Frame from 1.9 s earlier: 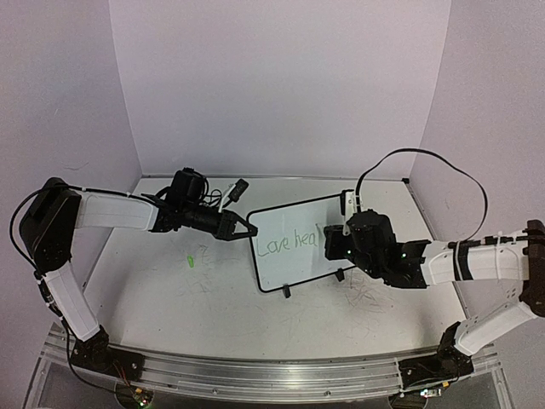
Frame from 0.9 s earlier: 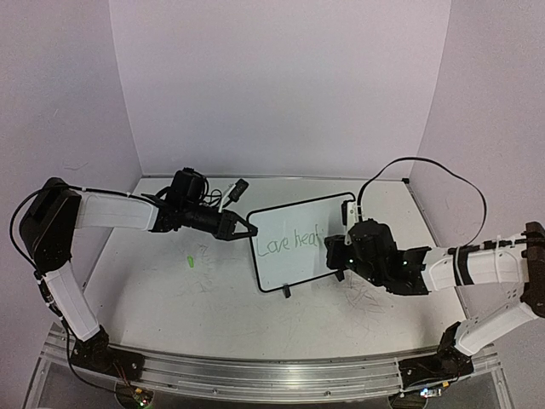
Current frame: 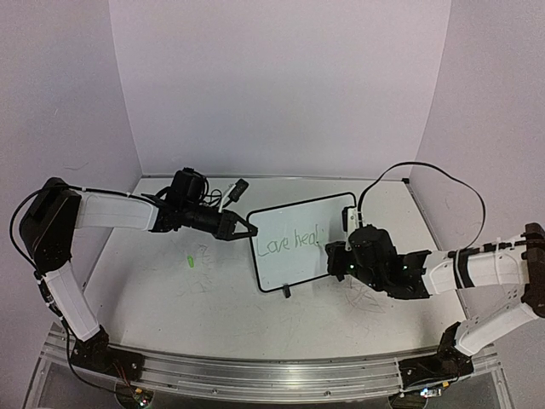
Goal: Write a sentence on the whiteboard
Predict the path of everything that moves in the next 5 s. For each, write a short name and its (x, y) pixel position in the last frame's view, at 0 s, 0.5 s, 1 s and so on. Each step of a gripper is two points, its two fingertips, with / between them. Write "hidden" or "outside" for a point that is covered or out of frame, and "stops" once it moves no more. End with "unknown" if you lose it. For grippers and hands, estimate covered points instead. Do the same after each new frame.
white marker pen: (327, 249) (342, 233) (335, 236) (330, 238) stops
robot's right gripper: (328, 247)/(331, 247) (344, 231)/(346, 231) (340, 236)/(342, 236) (331, 238)/(334, 238) (331, 238)/(334, 238) (333, 237)/(336, 236) (334, 238)/(337, 238) (335, 236)/(338, 236) (333, 234)/(336, 234) (331, 235)/(333, 235) (331, 239)/(334, 239)

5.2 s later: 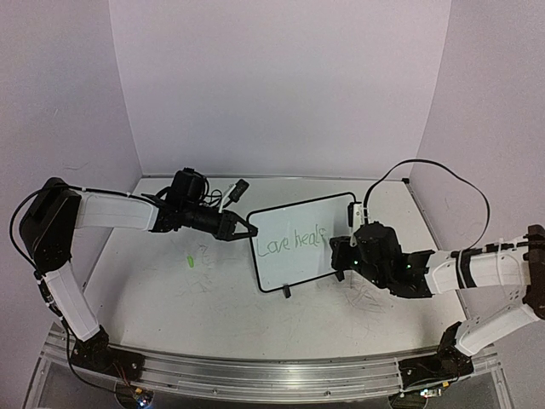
white marker pen: (331, 242) (335, 240) (338, 237) (342, 235) (342, 236) (342, 237) (340, 238) (339, 241) (340, 241) (342, 237) (344, 237)
robot's right gripper: (333, 241)/(335, 241) (336, 246)/(338, 246) (330, 250)/(332, 250) (344, 237)/(346, 237) (345, 238)/(347, 238) (343, 236)/(346, 236) (341, 236)/(343, 236) (340, 240)/(342, 241) (343, 241)/(345, 241) (344, 235)/(346, 235) (345, 240)/(347, 240)

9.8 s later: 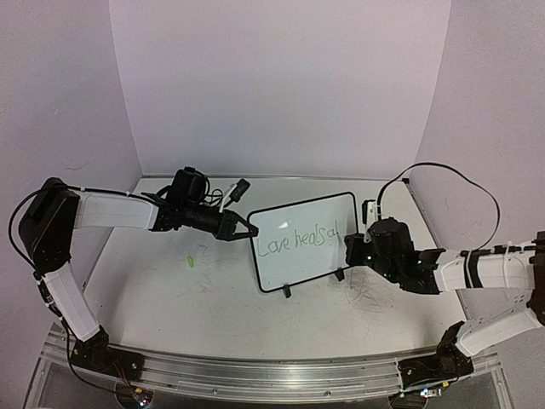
white marker pen: (346, 239) (352, 229) (352, 226) (349, 225) (349, 229) (350, 235) (351, 239) (353, 239) (356, 239) (358, 237) (380, 230)
robot's right gripper: (347, 238)/(350, 238) (356, 230)/(359, 230) (354, 224)/(356, 224) (351, 222)/(353, 222) (350, 224)/(352, 225) (351, 235)/(353, 235) (352, 238)/(354, 238) (356, 235)/(359, 235) (357, 236)/(359, 236) (356, 236)/(358, 237) (391, 218)/(393, 218)

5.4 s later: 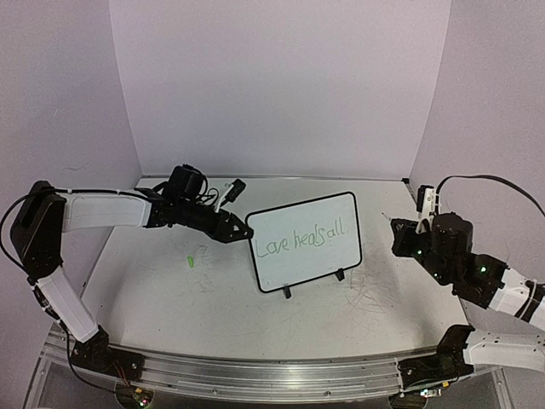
white marker pen: (395, 224) (382, 225) (378, 224) (376, 222) (351, 215) (323, 202) (331, 195) (326, 199) (323, 200) stops
green marker cap: (191, 262) (191, 262) (191, 262) (190, 245) (229, 220) (279, 199) (277, 189) stops
robot's left gripper: (245, 230)/(252, 234) (175, 206)/(197, 202) (183, 259)/(200, 258) (188, 260)/(190, 260) (221, 161)/(223, 161) (282, 195)/(283, 195) (276, 183)/(276, 184) stops
robot's right gripper: (394, 222)/(396, 222) (380, 224)/(382, 223) (377, 221)/(379, 221) (374, 222)/(376, 222) (341, 216)/(342, 215) (318, 202)/(318, 201) (329, 195)/(329, 194) (325, 199)/(324, 198) (323, 198)/(323, 198) stops

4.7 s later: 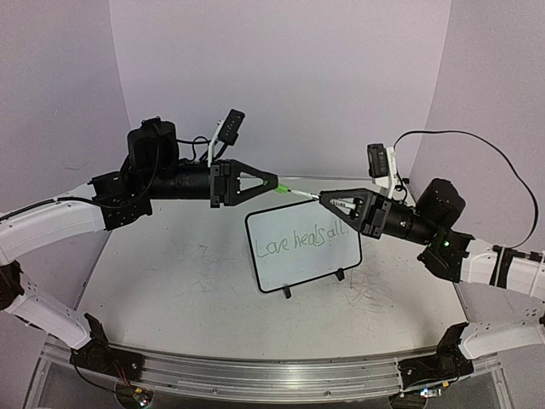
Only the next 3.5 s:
white marker pen: (322, 199) (321, 196) (321, 195) (305, 188) (313, 180) (390, 203) (390, 244) (394, 262)
green marker cap: (278, 187) (278, 184) (279, 184) (277, 179) (286, 171) (373, 193) (378, 232) (384, 248)
robot's left gripper: (276, 181)/(277, 182) (276, 179)/(276, 179) (276, 178)/(277, 179) (277, 177)/(278, 177) (273, 169)/(277, 170) (220, 159)/(244, 158) (217, 167)/(241, 168) (194, 150)/(222, 152)
robot's right gripper: (322, 197)/(321, 197) (320, 195)/(320, 195) (321, 194)/(321, 193) (298, 188)/(297, 187) (305, 181)/(304, 181) (411, 207)/(412, 208) (394, 248)/(398, 252) (419, 222)/(440, 242)

